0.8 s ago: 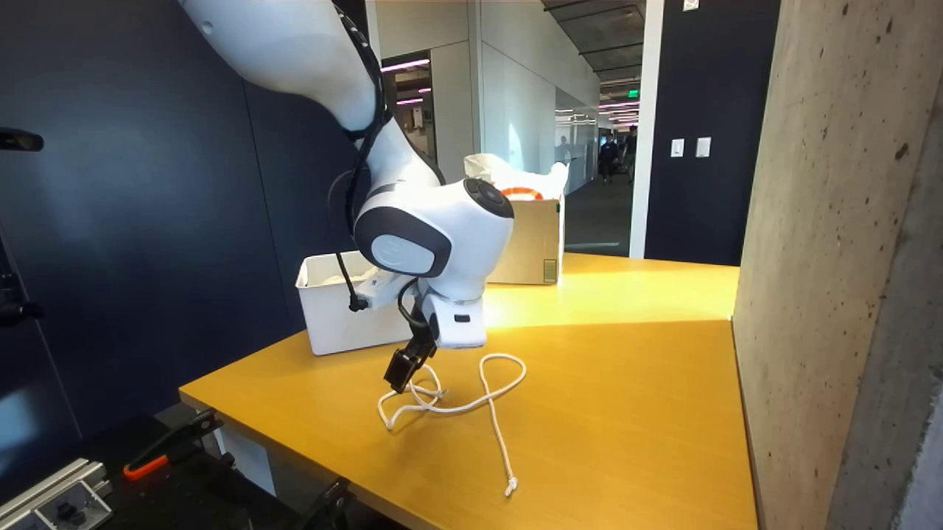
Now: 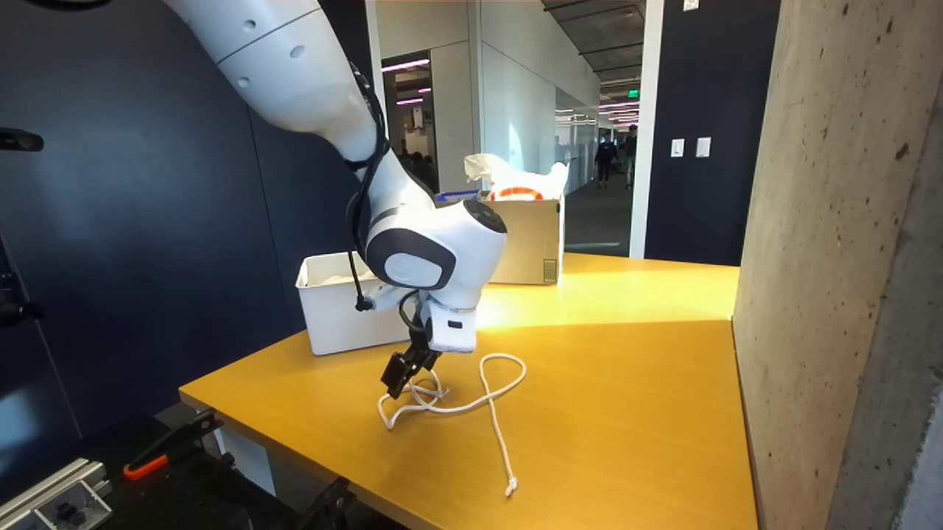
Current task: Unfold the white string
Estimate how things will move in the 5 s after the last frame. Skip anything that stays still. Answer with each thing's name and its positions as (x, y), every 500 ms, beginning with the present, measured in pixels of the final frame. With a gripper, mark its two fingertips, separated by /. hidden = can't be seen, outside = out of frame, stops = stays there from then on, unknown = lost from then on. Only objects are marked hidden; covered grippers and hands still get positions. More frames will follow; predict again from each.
white string: (457, 406) (457, 406) (459, 404) (466, 398) (479, 384) (529, 399) (626, 427) (518, 366) (462, 342) (428, 355) (421, 392)
gripper: (393, 394)/(424, 369) (398, 394)/(415, 381) (410, 383)/(411, 382) (427, 352)/(429, 351) (444, 304)/(445, 303) (536, 284)/(538, 283) (628, 272)/(630, 271) (487, 203)/(488, 201) (438, 216)/(439, 215) (389, 231)/(389, 230) (363, 255)/(362, 252)

